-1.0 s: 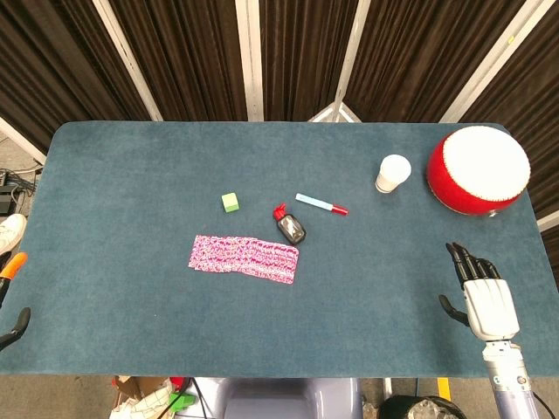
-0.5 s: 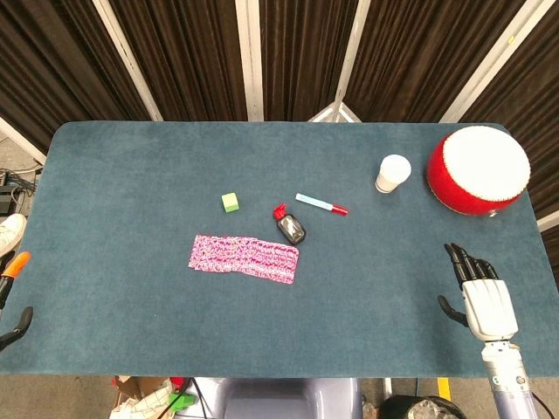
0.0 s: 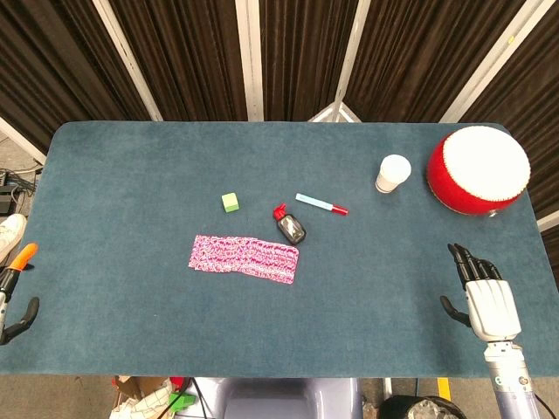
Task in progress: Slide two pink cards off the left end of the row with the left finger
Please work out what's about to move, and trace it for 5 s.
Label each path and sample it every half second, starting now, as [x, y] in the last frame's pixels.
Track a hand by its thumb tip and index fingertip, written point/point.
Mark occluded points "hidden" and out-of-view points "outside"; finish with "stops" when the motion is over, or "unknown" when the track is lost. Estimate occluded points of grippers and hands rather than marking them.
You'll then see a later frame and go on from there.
pink patterned card: [203, 251] [203, 251] [203, 251] [203, 251] [203, 251] [203, 251] [203, 251] [199, 250] [183, 250] [161, 250] [151, 250]
left robot hand: [36, 299]/[35, 245] [53, 281]/[68, 239] [97, 280]/[116, 247] [129, 272]/[148, 243] [157, 271]/[174, 244] [176, 270]/[192, 246] [185, 272]/[202, 248] [185, 273]/[202, 249] [168, 274]/[184, 248] [145, 274]/[159, 246] [136, 265]/[152, 235]

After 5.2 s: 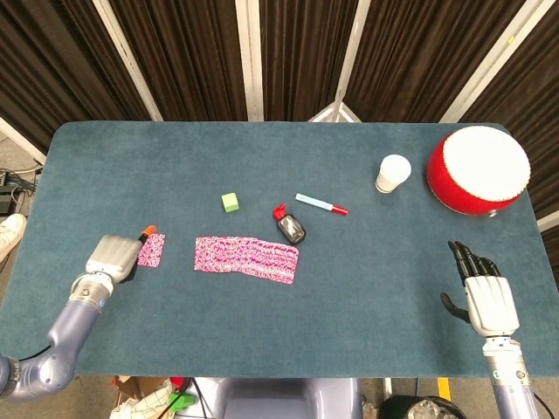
pink patterned card: [206, 253] [206, 253] [206, 253] [207, 250] [208, 243] [200, 232] [196, 217] [200, 205] stops
left robot hand: [136, 260]/[155, 228] [170, 265]/[188, 238] [185, 267]/[201, 244] [191, 267]/[206, 244] [193, 261]/[206, 238] [186, 250]/[198, 228] [185, 235]/[193, 212] [191, 223]/[198, 201] [177, 228]/[188, 200] [151, 242]/[166, 204] [103, 284]/[117, 223]
right robot hand: [442, 294]/[449, 242] [445, 293]/[452, 241] [446, 292]/[453, 241] [447, 292]/[454, 241] stops

